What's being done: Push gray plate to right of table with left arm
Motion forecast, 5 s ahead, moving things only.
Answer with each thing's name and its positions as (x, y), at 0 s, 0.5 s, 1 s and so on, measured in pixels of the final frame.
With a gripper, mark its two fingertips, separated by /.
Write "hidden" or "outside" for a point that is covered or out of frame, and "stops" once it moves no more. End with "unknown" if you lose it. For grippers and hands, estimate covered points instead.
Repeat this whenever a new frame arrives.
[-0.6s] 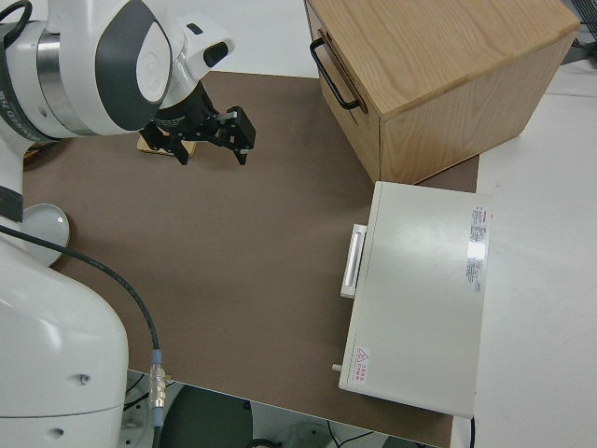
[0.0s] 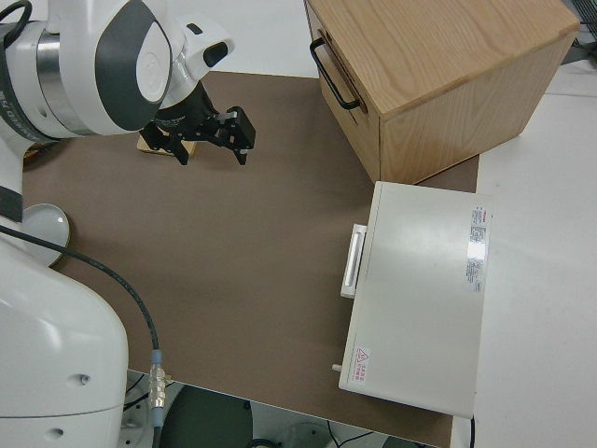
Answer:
gray plate: (36, 238) (36, 238) (36, 238) (36, 238) (36, 238) (36, 238) (36, 238) (36, 238) (36, 237) (58, 239) (93, 241)
left gripper: outside outside outside outside outside outside (9, 235)/(13, 241) (10, 236)/(13, 240) (11, 237)/(12, 240) (33, 238)/(33, 241) (68, 241)/(67, 244)

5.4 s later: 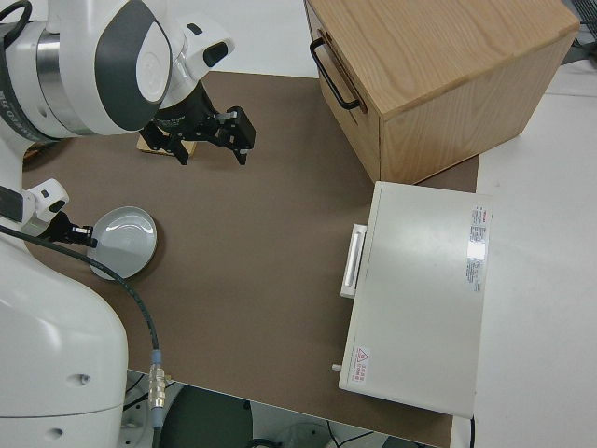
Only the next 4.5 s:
gray plate: (121, 244) (161, 246) (188, 251) (209, 256) (216, 257) stops
left gripper: (97, 243)/(95, 246) (134, 248)/(133, 251) (159, 253)/(159, 256) (179, 258)/(178, 261) (180, 253)/(172, 257) (172, 243)/(152, 247) (164, 233)/(132, 238) outside outside outside

